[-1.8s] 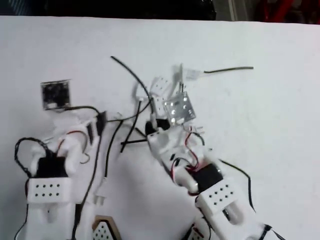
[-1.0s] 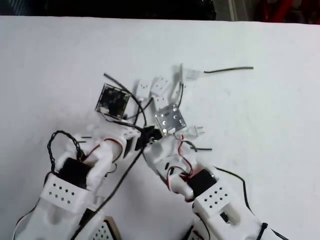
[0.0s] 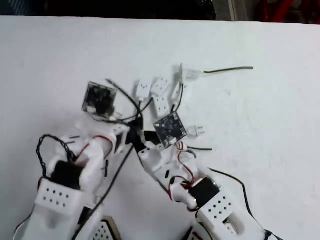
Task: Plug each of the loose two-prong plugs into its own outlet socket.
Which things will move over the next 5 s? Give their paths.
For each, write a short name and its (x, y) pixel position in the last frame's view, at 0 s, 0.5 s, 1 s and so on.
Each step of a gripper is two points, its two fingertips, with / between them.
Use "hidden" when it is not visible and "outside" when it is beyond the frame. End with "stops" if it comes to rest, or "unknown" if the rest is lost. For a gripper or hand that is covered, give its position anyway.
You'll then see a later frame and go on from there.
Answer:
white two-prong plug with black cord: (142, 134) (151, 130) (191, 105) (195, 104) (199, 104) stops
white outlet socket with black cord: (142, 91) (142, 91) (142, 91) (142, 91) (142, 91) (138, 94) (127, 100) (112, 106) (102, 154) (123, 164) hidden
left gripper: (142, 118)/(133, 121) (138, 121)/(128, 124) (126, 106)/(115, 106) (136, 101)/(123, 101) (146, 95)/(131, 95) (147, 93)/(132, 93) (136, 98)/(123, 95) (122, 104)/(111, 99) (114, 152)/(102, 145) (130, 172)/(118, 161) (128, 178)/(116, 167)
right gripper: (138, 134)/(146, 131) (142, 130)/(154, 128) (184, 101)/(194, 104) (188, 100)/(198, 104) (192, 99)/(202, 103) stops

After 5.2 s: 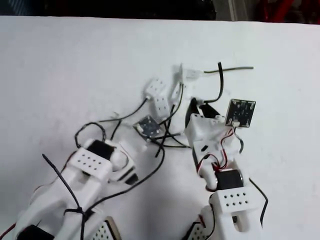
white two-prong plug with black cord: (201, 104) (201, 104) (200, 105) (200, 105) (200, 105) (200, 105) (200, 105) (200, 105) (200, 105) (200, 105) (184, 115)
white outlet socket with black cord: hidden (119, 164) (118, 163) (116, 161) (116, 160) (116, 160) (114, 153) (116, 150) (120, 152) (125, 154) (127, 155)
white two-prong plug with black cord: (193, 132) (193, 132) (193, 132) (193, 132) (193, 132) (193, 132) (193, 132) (195, 132) (198, 131) (200, 131) (202, 131)
left gripper: (127, 181)/(115, 169) (123, 178)/(111, 166) (125, 180)/(112, 167) (125, 174)/(110, 160) (126, 167)/(110, 155) (126, 168)/(110, 155) (122, 159)/(109, 148) (119, 152)/(107, 142) (120, 150)/(106, 139) (121, 149)/(105, 135) (112, 147)/(96, 135)
right gripper: (194, 98)/(204, 103) (194, 99)/(204, 104) (194, 101)/(203, 106) (194, 101)/(203, 106) (194, 101)/(203, 106) (194, 101)/(203, 106) (194, 101)/(203, 106) (194, 101)/(203, 106) (194, 101)/(203, 106) (194, 101)/(203, 106) (176, 110)/(187, 114)

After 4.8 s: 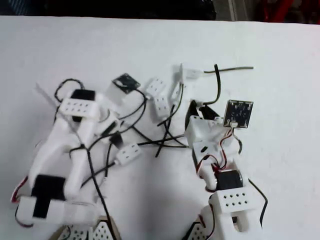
white two-prong plug with black cord: (200, 105) (159, 131) (139, 137) (136, 139) (135, 142) (137, 143) (137, 143) (139, 144) (138, 147) (137, 146) (153, 123)
white outlet socket with black cord: (127, 155) (127, 155) (127, 155) (127, 155) (127, 155) (127, 155) (128, 155) (129, 156) (129, 158) (129, 160) (139, 134)
left gripper: (119, 147)/(101, 134) (102, 147)/(87, 136) (97, 149)/(86, 145) (98, 150)/(88, 146) (96, 151)/(86, 146) stops
right gripper: (194, 101)/(203, 106) (150, 125)/(162, 125) (133, 136)/(144, 134) (130, 140)/(141, 137) (130, 143)/(141, 139) (132, 145)/(141, 141) (132, 146)/(142, 142) (134, 147)/(143, 143) (133, 149)/(143, 145) (132, 150)/(142, 145) (146, 125)/(157, 123)

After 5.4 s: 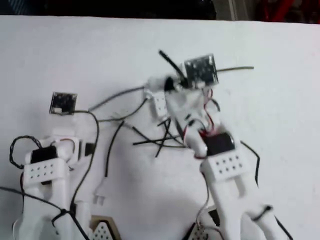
white two-prong plug with black cord: (177, 85) (164, 56) (159, 54) (155, 46) stops
white outlet socket with black cord: (156, 85) (149, 62) (154, 67) (154, 59) stops
white two-prong plug with black cord: (202, 131) (202, 131) (202, 131) (202, 131) (202, 131) (202, 131) (203, 131) (204, 136) (205, 141) (205, 144) (204, 145)
right gripper: (169, 78)/(182, 80) (157, 55)/(169, 56) (156, 61)/(169, 60) (173, 79)/(187, 77) (188, 116)/(202, 115) (193, 137)/(207, 132) (197, 136)/(210, 128) (199, 140)/(210, 133) (201, 144)/(210, 137) (201, 147)/(210, 140) (200, 150)/(209, 142)

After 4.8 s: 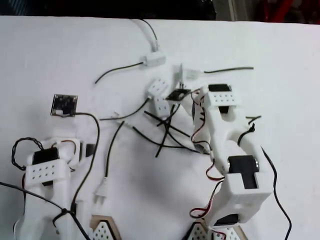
white two-prong plug with black cord: (204, 144) (205, 148) (205, 148) (191, 152) (192, 154) (194, 155) (195, 157) (197, 161) (187, 154) (169, 138) (153, 126)
left gripper: (96, 149)/(86, 146) (96, 149)/(86, 146) (96, 149)/(86, 146) (96, 149)/(86, 146) (96, 149)/(86, 146) (96, 149)/(86, 146) (96, 149)/(86, 146) (96, 149)/(86, 146) (101, 142)/(89, 139) (109, 129)/(94, 127) (120, 119)/(100, 117)
right gripper: (199, 149)/(209, 141) (200, 151)/(210, 143) (200, 151)/(210, 144) (186, 154)/(195, 147) (188, 158)/(196, 150) (190, 160)/(199, 152) (191, 161)/(200, 153) (193, 163)/(201, 156) (183, 155)/(191, 149) (165, 140)/(174, 134) (149, 130)/(158, 124)

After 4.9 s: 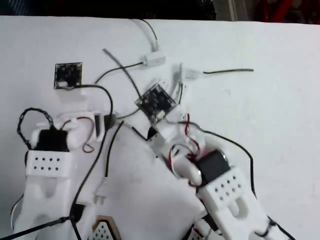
white two-prong plug with black cord: (154, 125) (149, 132) (147, 137) (177, 124) (200, 114) (211, 112) (213, 111) (213, 111) (211, 111) (203, 109) (194, 108)
white outlet socket with black cord: hidden (162, 107) (162, 107) (162, 107) (162, 107) (162, 107) (156, 109) (141, 109) (138, 115) (141, 121) (143, 127)
left gripper: (116, 119)/(98, 118) (134, 119)/(107, 115) (142, 129)/(114, 118) (140, 114)/(109, 108) (151, 107)/(124, 102) (167, 102)/(145, 100) (164, 108)/(151, 104) (153, 110)/(139, 102) (146, 113)/(130, 101) (130, 111)/(115, 102) (115, 109)/(100, 102)
right gripper: (150, 128)/(159, 123) (145, 136)/(154, 130) (143, 141)/(152, 135) (170, 123)/(180, 120) (192, 111)/(202, 111) (203, 108)/(214, 108) (206, 107)/(217, 108) (206, 107)/(217, 108) (204, 108)/(215, 108) (194, 109)/(206, 108) (185, 110)/(197, 108)

